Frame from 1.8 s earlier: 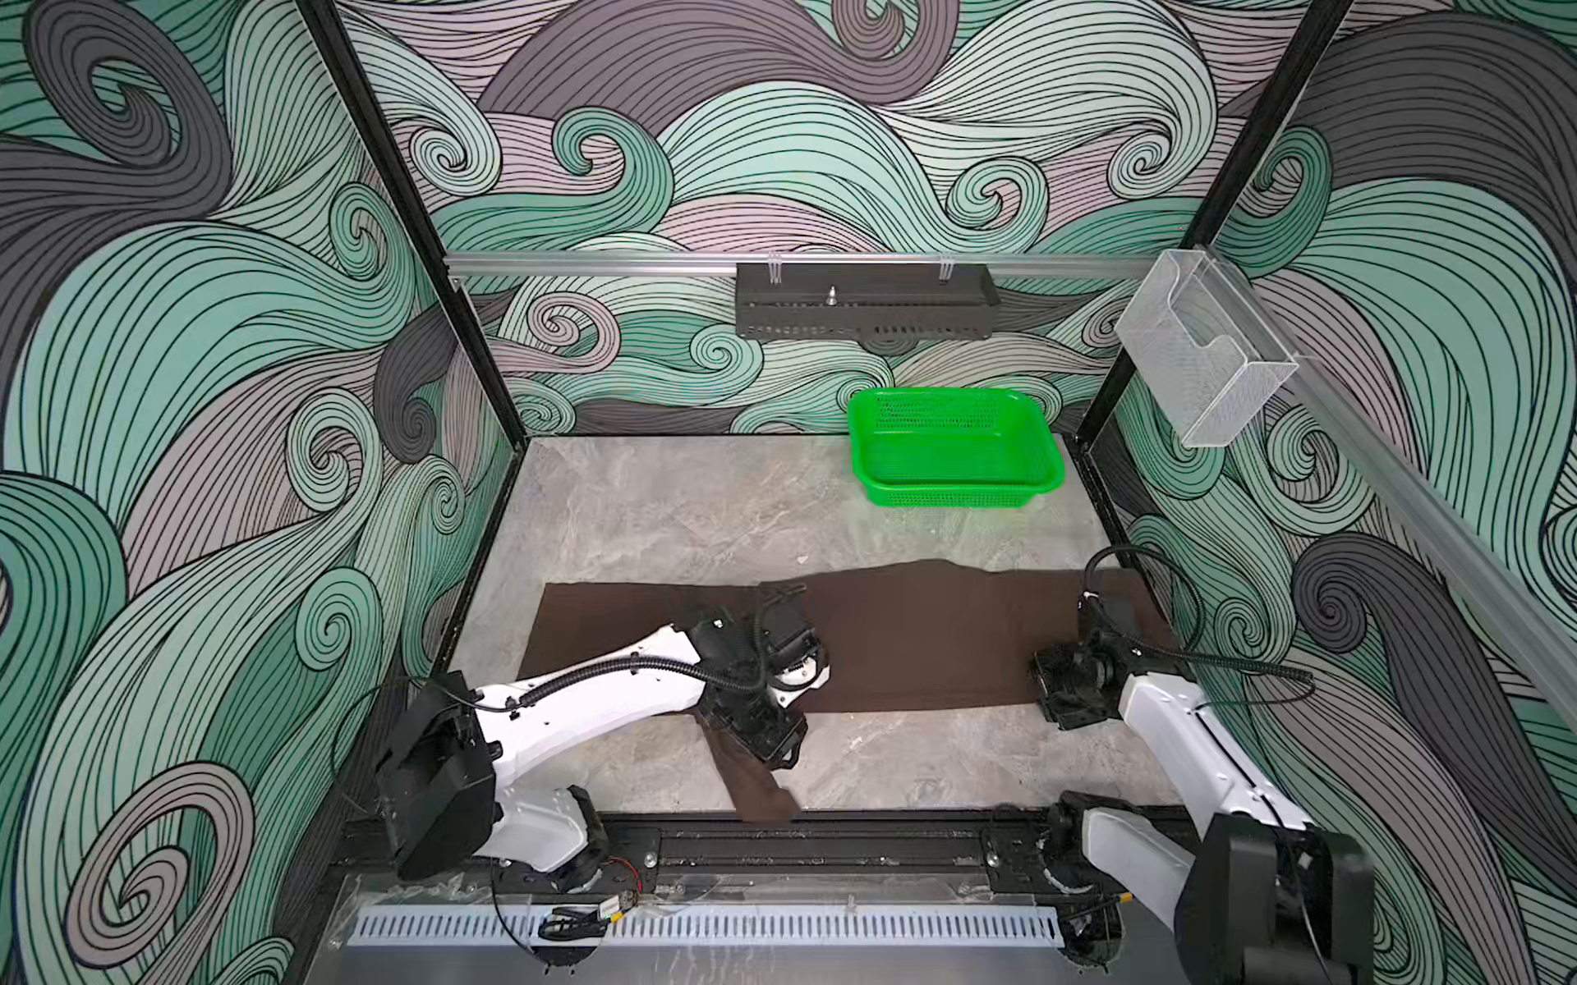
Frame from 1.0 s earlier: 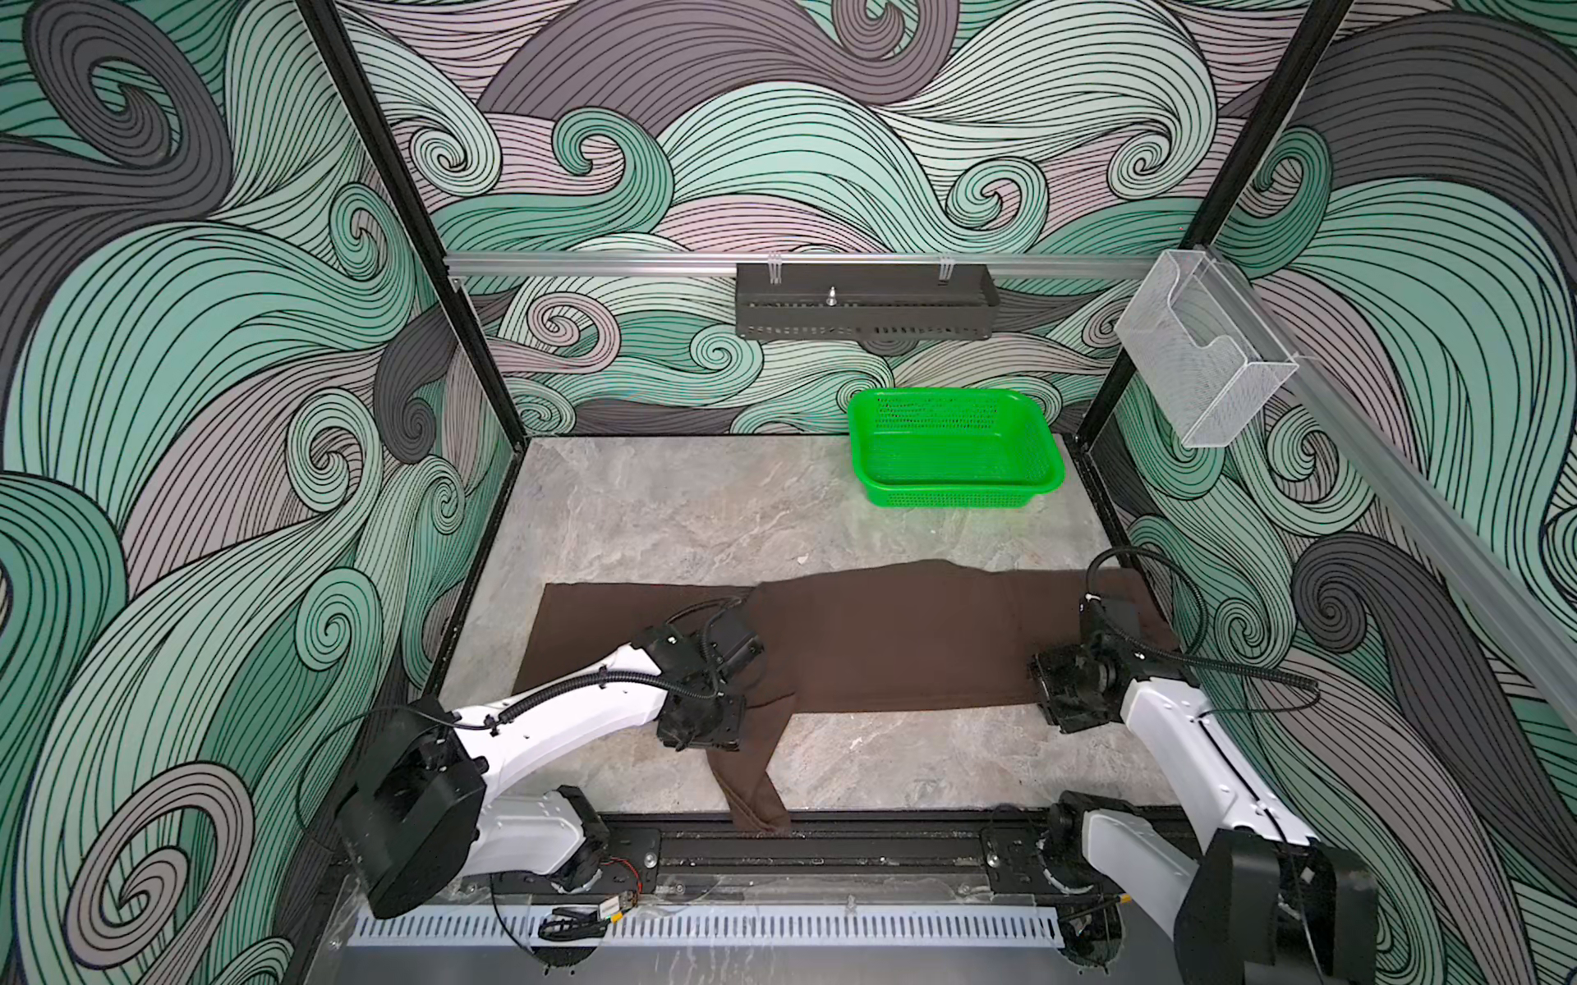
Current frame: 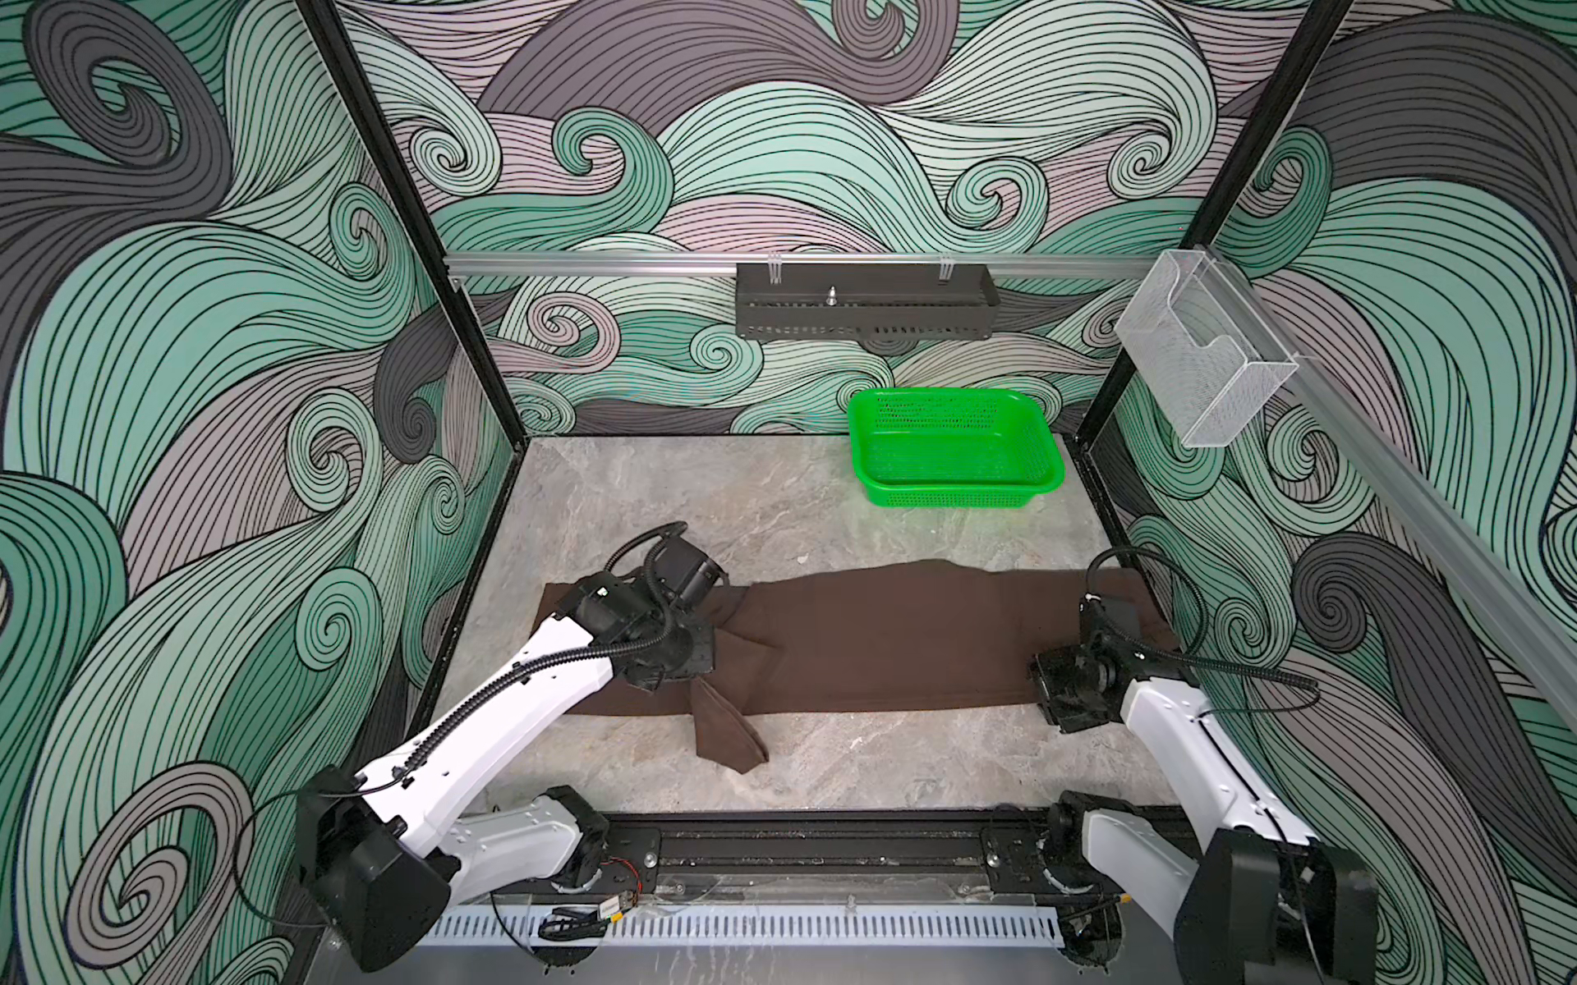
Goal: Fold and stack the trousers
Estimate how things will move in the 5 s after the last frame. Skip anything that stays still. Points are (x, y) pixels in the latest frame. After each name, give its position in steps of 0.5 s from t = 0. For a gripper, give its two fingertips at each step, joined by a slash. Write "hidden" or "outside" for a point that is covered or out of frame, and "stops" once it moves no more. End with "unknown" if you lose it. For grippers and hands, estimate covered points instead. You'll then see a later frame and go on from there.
brown trousers: (843, 645) (838, 643) (838, 643) (838, 643) (838, 643) (838, 643) (838, 643) (829, 637) (820, 632) stops
left gripper: (700, 675)/(687, 680) (594, 608)/(582, 611) (554, 593)/(542, 596) (567, 613)/(544, 614) (572, 621)/(543, 625) (573, 622)/(542, 631) (574, 623)/(540, 638) (560, 610)/(533, 622) (546, 597)/(527, 606) (521, 590)/(509, 597) (575, 597)/(562, 603)
right gripper: (1035, 665)/(1047, 714) (1035, 665)/(1045, 714) (1030, 662)/(1042, 712) (1030, 659)/(1044, 708) (1028, 656)/(1043, 706) (1024, 654)/(1040, 705) (1020, 653)/(1037, 704) (1017, 650)/(1035, 703) (1013, 647)/(1032, 701) (1003, 643)/(1026, 697) (997, 636)/(1027, 690)

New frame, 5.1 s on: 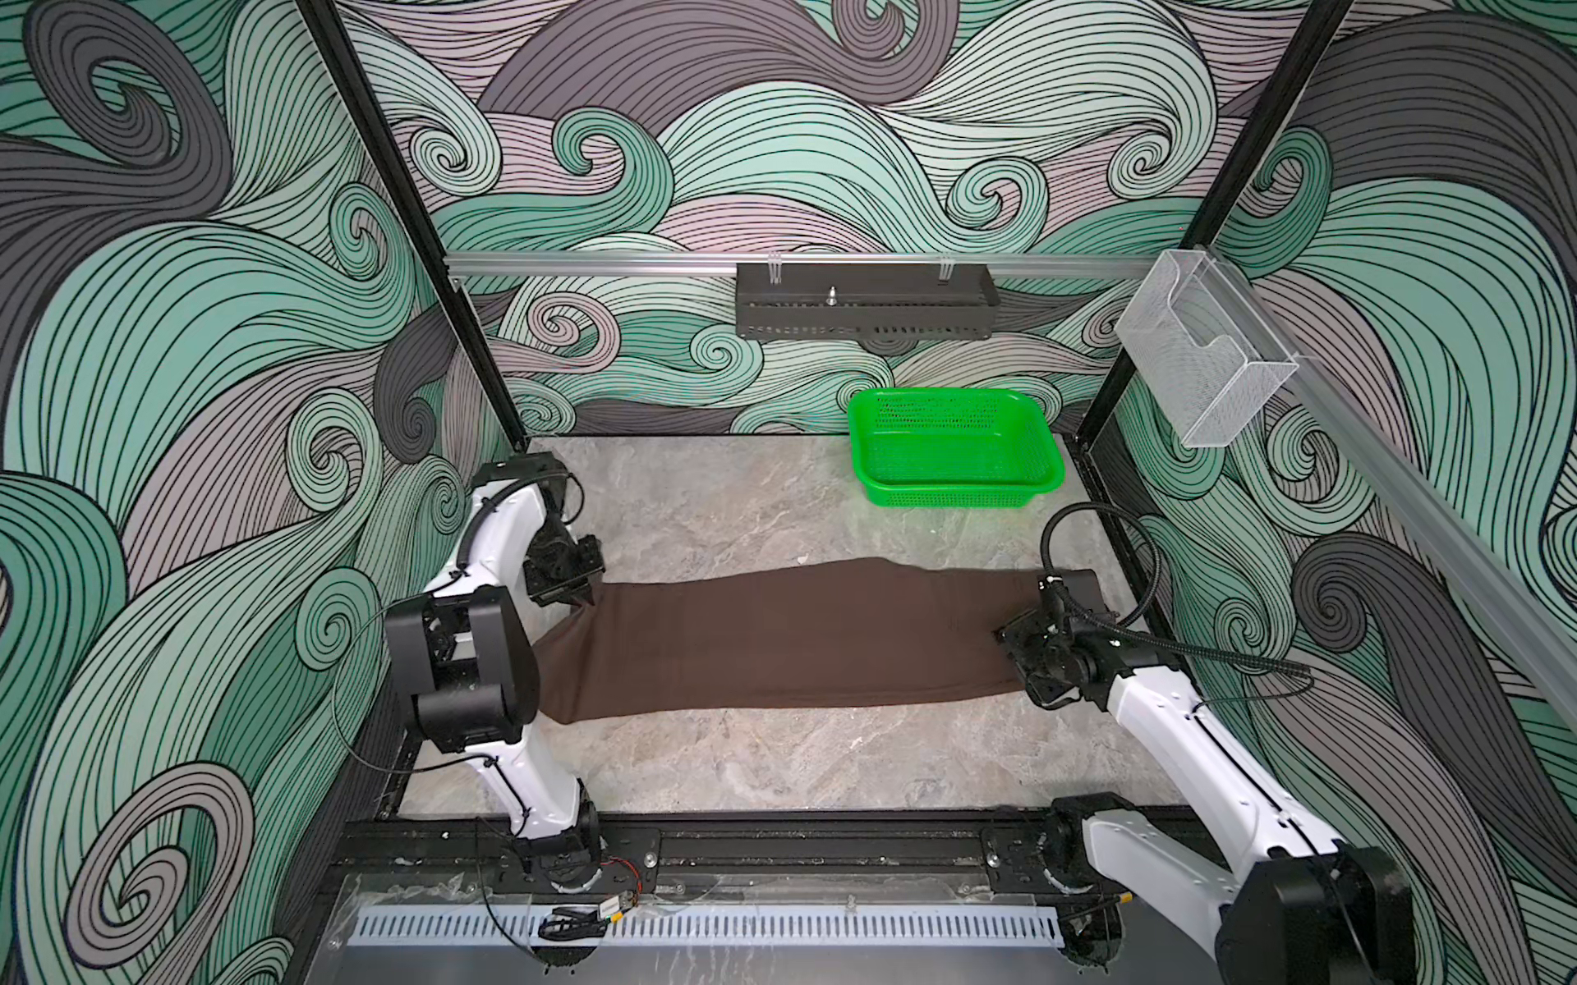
brown trousers: (816, 638) (853, 638) (860, 638) (868, 638) (878, 636) stops
left gripper: (591, 598)/(579, 603) (697, 613)/(683, 618) (736, 608)/(721, 613) (779, 597)/(764, 603) (820, 591)/(805, 597) (857, 597)/(843, 602) (863, 577)/(818, 591) (761, 555)/(708, 575) (664, 617)/(622, 639) (667, 623)/(630, 645) (674, 632)/(640, 654)
right gripper: (998, 635)/(1028, 689) (998, 633)/(1028, 687) (998, 633)/(1028, 687) (998, 633)/(1028, 687) (998, 635)/(1028, 687) (998, 635)/(1028, 687) (986, 628)/(1017, 677) (903, 603)/(942, 639) (807, 624)/(863, 648) (850, 639)/(904, 659) (830, 651)/(883, 657)

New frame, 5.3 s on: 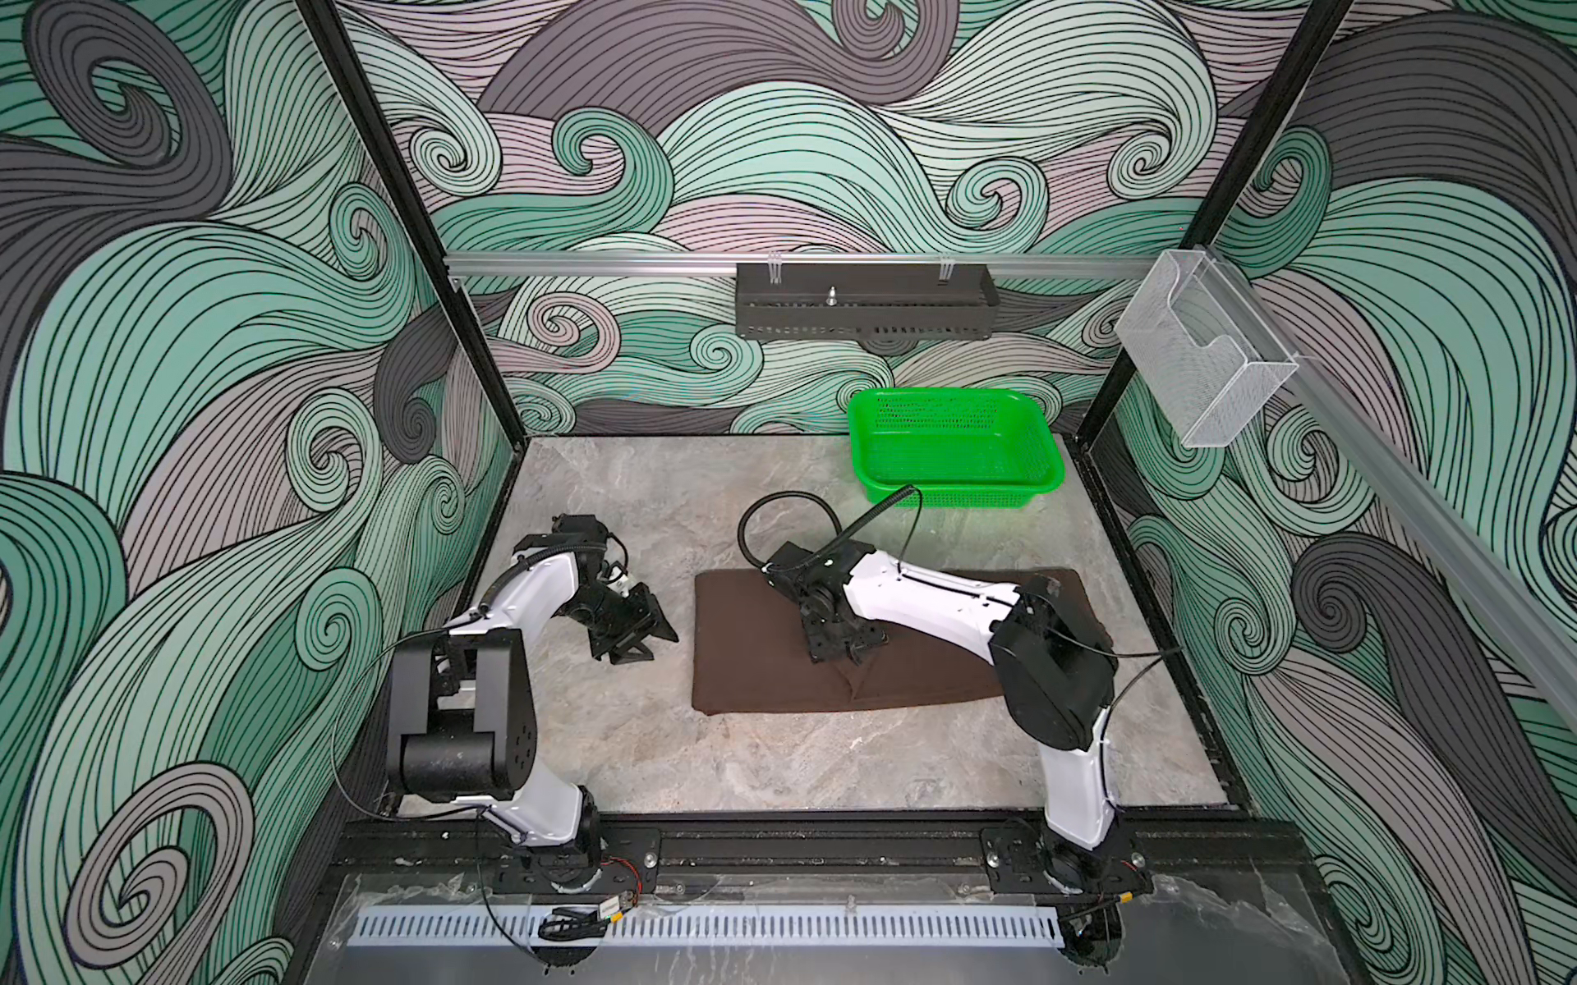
brown trousers: (890, 635) (890, 635) (890, 635) (890, 635) (890, 635) (890, 635) (890, 635) (890, 635) (890, 635) (890, 635) (774, 621)
left gripper: (678, 638)/(646, 660) (675, 638)/(646, 660) (673, 638)/(641, 660) (669, 636)/(639, 658) (662, 631)/(632, 654) (662, 630)/(632, 653) (666, 631)/(637, 654) (679, 635)/(650, 659) (710, 645)/(683, 665) (717, 660)/(697, 667) (601, 598)/(586, 611)
right gripper: (816, 657)/(867, 655) (811, 657)/(860, 657) (863, 639)/(911, 649) (829, 641)/(882, 652) (806, 657)/(851, 655) (841, 643)/(880, 649) (892, 627)/(933, 644) (936, 622)/(986, 641) (939, 625)/(988, 645) (956, 618)/(1000, 640) (978, 606)/(991, 625)

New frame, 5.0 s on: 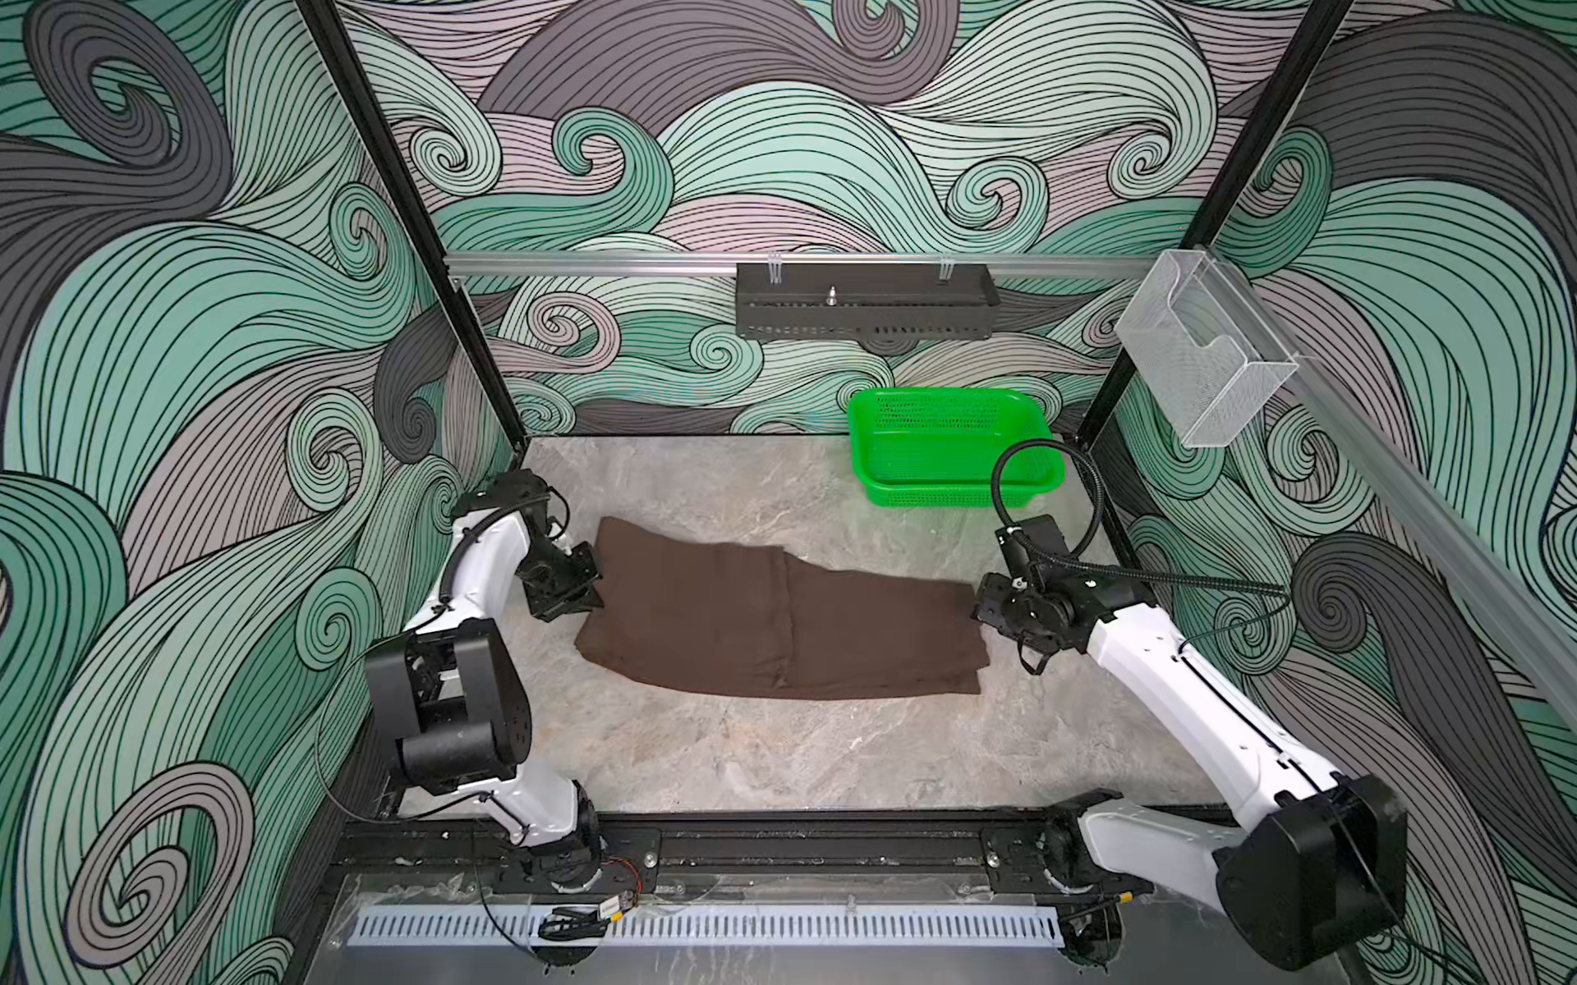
brown trousers: (774, 621) (774, 622) (779, 624) (802, 628) (814, 625) (819, 622) (821, 621) (798, 618) (764, 613) (762, 611) (730, 573)
left gripper: (601, 598)/(586, 611) (671, 598)/(656, 605) (751, 600)/(736, 603) (848, 606)/(833, 608) (890, 606)/(875, 608) (923, 590)/(877, 604) (886, 583)/(811, 606) (797, 597)/(718, 621) (743, 616)/(663, 638) (777, 642)/(710, 650) (752, 602)/(690, 607)
right gripper: (978, 606)/(991, 625) (947, 610)/(968, 633) (917, 615)/(945, 641) (909, 625)/(932, 645) (909, 628)/(931, 645) (928, 608)/(948, 629) (925, 598)/(946, 620) (885, 616)/(905, 634) (859, 631)/(875, 647) (917, 608)/(924, 633) (939, 605)/(944, 630)

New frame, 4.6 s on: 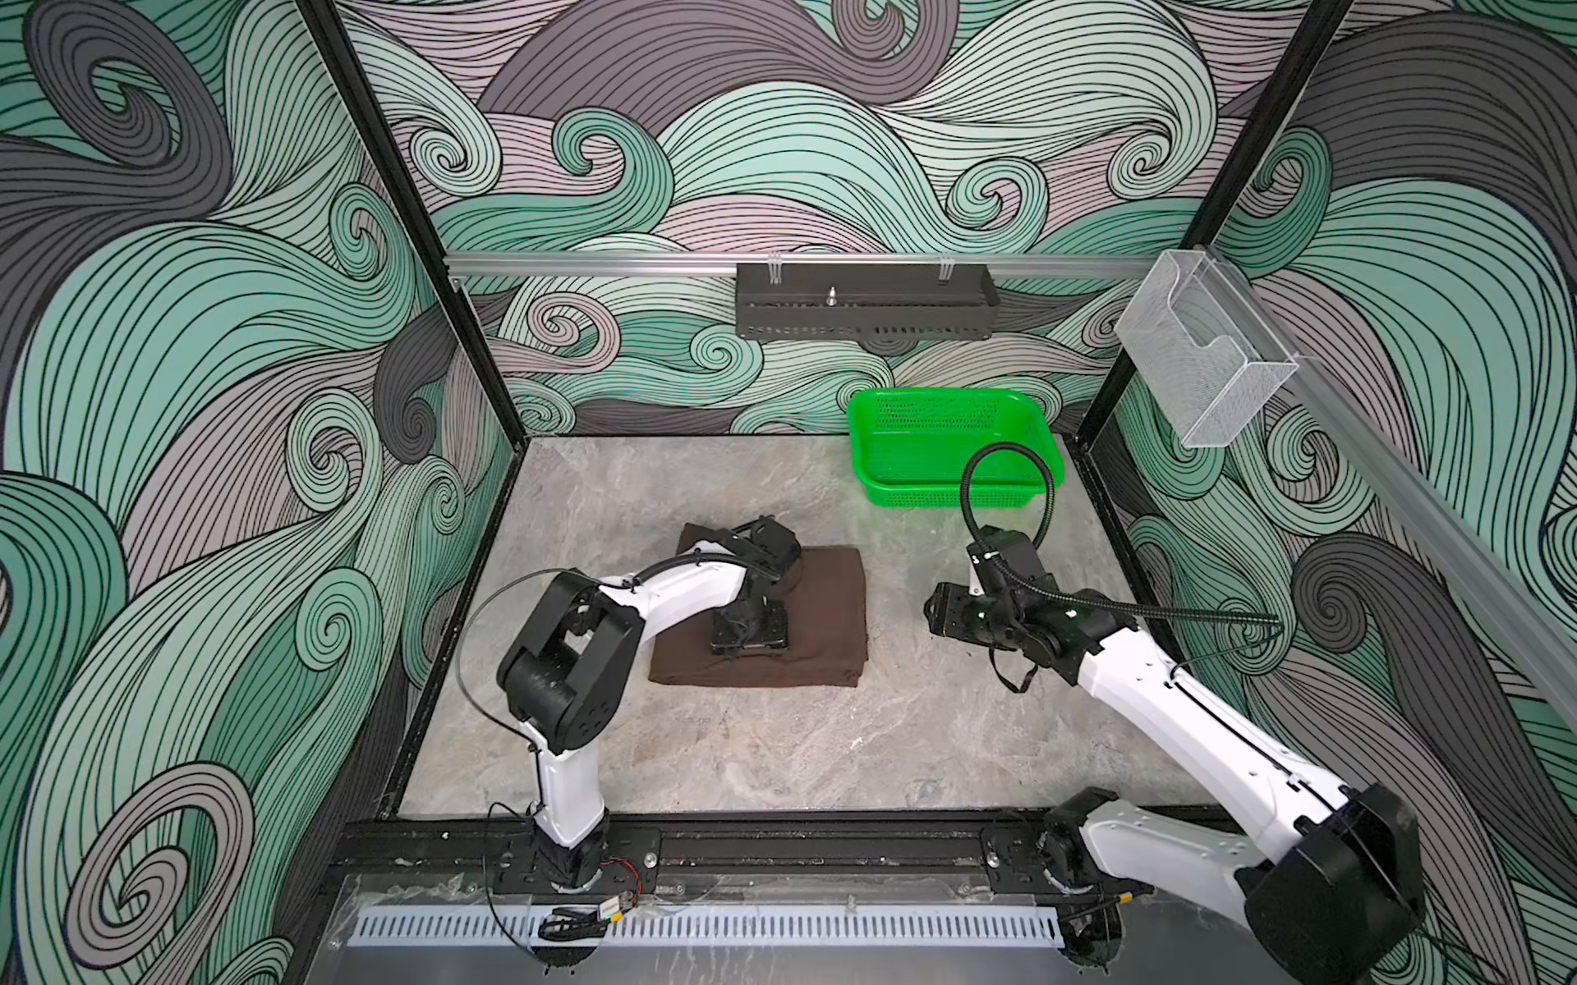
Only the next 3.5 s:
brown trousers: (761, 611) (722, 564) (633, 505) (608, 495) stops
left gripper: (784, 648)/(719, 653) (744, 591)/(683, 596) (660, 522)/(611, 529) (631, 513)/(588, 523) (617, 565)/(587, 578) (610, 589)/(578, 595) (624, 591)/(592, 594) (634, 589)/(602, 591)
right gripper: (929, 603)/(934, 630) (941, 606)/(946, 630) (934, 596)/(946, 618) (953, 590)/(957, 618) (1014, 598)/(1000, 641) (1001, 578)/(991, 616) (988, 562)/(982, 599) (984, 563)/(979, 600)

